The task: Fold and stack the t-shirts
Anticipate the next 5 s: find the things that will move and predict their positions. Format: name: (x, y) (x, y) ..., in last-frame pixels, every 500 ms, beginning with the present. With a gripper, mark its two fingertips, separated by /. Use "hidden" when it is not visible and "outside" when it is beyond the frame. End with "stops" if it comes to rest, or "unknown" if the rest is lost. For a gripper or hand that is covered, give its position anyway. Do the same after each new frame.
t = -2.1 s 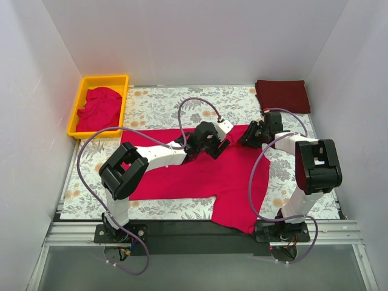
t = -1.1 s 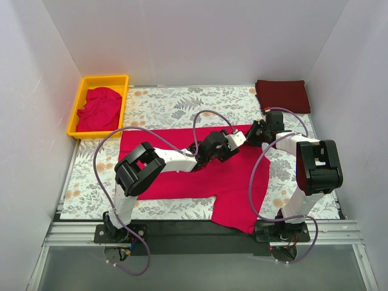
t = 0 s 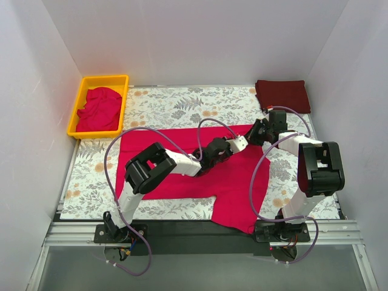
robot's left gripper: (227, 144)/(228, 145) (228, 139)/(229, 140) (223, 155)/(223, 156) (218, 158)/(219, 159) (215, 159)/(218, 163) (209, 160)/(215, 159) (210, 166)/(215, 164) (215, 167)/(218, 166) (216, 163)/(217, 162) (211, 166)/(212, 166) (204, 166)/(214, 165)
robot's right gripper: (241, 139)/(241, 139) (243, 138)/(243, 138) (244, 152)/(244, 152) (244, 164)/(244, 164) (245, 169)/(245, 169) (245, 172)/(245, 172) (245, 172)/(245, 172) (245, 172)/(245, 172) (245, 172)/(245, 172) (246, 173)/(246, 173) (245, 168)/(251, 170)

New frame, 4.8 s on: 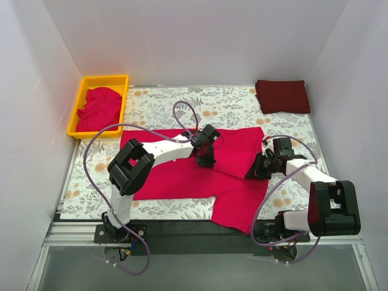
red t-shirt: (201, 171) (201, 171) (201, 171) (201, 169) (203, 163) stops
robot's left gripper: (210, 167)/(212, 167) (186, 148)/(196, 145) (146, 135)/(152, 131) (140, 140)/(146, 137) (143, 134)/(151, 129) (145, 131)/(157, 125) (135, 162)/(149, 156) stops
robot's right gripper: (245, 176)/(246, 177) (254, 142)/(259, 145) (257, 132)/(261, 135) (261, 130)/(261, 130) (265, 121)/(265, 121) (258, 119)/(263, 120) (226, 159)/(231, 154) (211, 159)/(216, 154) (215, 155)/(218, 153) (217, 156)/(217, 156) (215, 163)/(217, 160)

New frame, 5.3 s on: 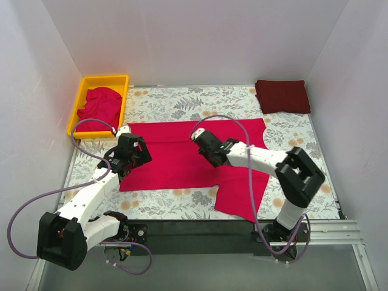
red t-shirt: (203, 161) (203, 161) (203, 161) (204, 162) (206, 162) (206, 162) (207, 158) stops
robot's left gripper: (134, 161)/(148, 155) (134, 161)/(148, 155) (134, 161)/(148, 155) (134, 161)/(149, 156) (134, 168)/(148, 161) (132, 176)/(145, 168) (136, 163)/(147, 155) (124, 179)/(134, 168) (124, 183)/(132, 175) (128, 178)/(129, 177) (125, 177)/(126, 176)
robot's right gripper: (216, 160)/(220, 157) (249, 164)/(254, 165) (248, 166)/(248, 166) (252, 166)/(252, 166) (254, 165)/(261, 167) (256, 161)/(261, 162) (261, 148)/(266, 150) (262, 146)/(272, 150) (259, 156)/(270, 159) (263, 161)/(273, 164) (271, 169)/(276, 171)

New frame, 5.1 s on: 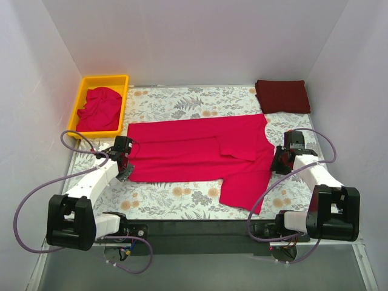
red t-shirt: (207, 156) (207, 156) (206, 157) (207, 154) (207, 149) (206, 145) stops
robot's left gripper: (125, 177)/(126, 176) (125, 178)/(126, 177) (125, 177)/(126, 176) (121, 173)/(123, 172) (123, 163)/(124, 162) (125, 159)/(126, 158) (125, 158)/(126, 156) (125, 155)/(126, 154) (124, 151)/(125, 150) (124, 153)/(126, 152) (118, 146)/(125, 139)
robot's right gripper: (271, 170)/(275, 171) (269, 170)/(272, 172) (273, 173)/(273, 173) (275, 166)/(275, 166) (272, 151)/(272, 151) (269, 140)/(269, 140) (270, 142)/(270, 142) (271, 144)/(271, 144) (271, 146)/(271, 146) (271, 146)/(271, 146) (269, 138)/(276, 140)

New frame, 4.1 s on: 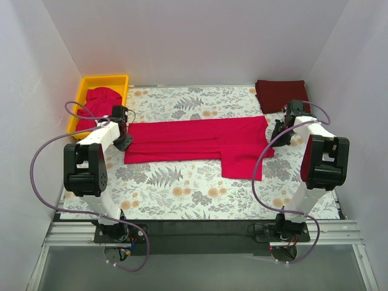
robot's left gripper: (124, 150)/(125, 149) (124, 153)/(126, 152) (115, 148)/(124, 137) (116, 166)/(128, 155) (120, 169)/(130, 160) (121, 168)/(130, 159) (120, 168)/(130, 159) (121, 171)/(130, 161) (119, 174)/(128, 162) (122, 169)/(130, 157) (125, 165)/(130, 156)
robot's right gripper: (271, 146)/(271, 146) (270, 146)/(271, 146) (262, 144)/(270, 146) (250, 175)/(260, 176) (254, 176)/(254, 176) (244, 132)/(244, 132) (239, 115)/(239, 115) (239, 113)/(245, 114) (266, 143)/(275, 149) (265, 151)/(271, 158) (268, 152)/(270, 155)

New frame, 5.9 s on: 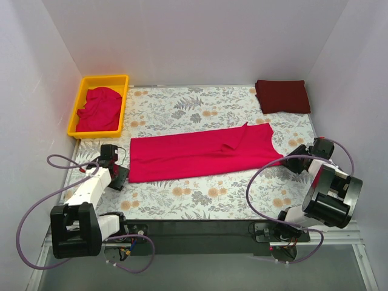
robot's left gripper: (122, 186)/(126, 178) (118, 158)/(125, 147) (134, 161)/(146, 152) (134, 159)/(147, 150) (135, 159)/(148, 151) (136, 159)/(149, 151) stops
robot's right gripper: (281, 160)/(284, 164) (275, 142)/(283, 147) (251, 136)/(256, 139) (247, 122)/(252, 125) (244, 124)/(245, 125) (249, 125)/(249, 125) (252, 144)/(252, 144) (252, 147)/(256, 148) (234, 142)/(238, 140) (231, 150)/(234, 148) (233, 149)/(234, 148)

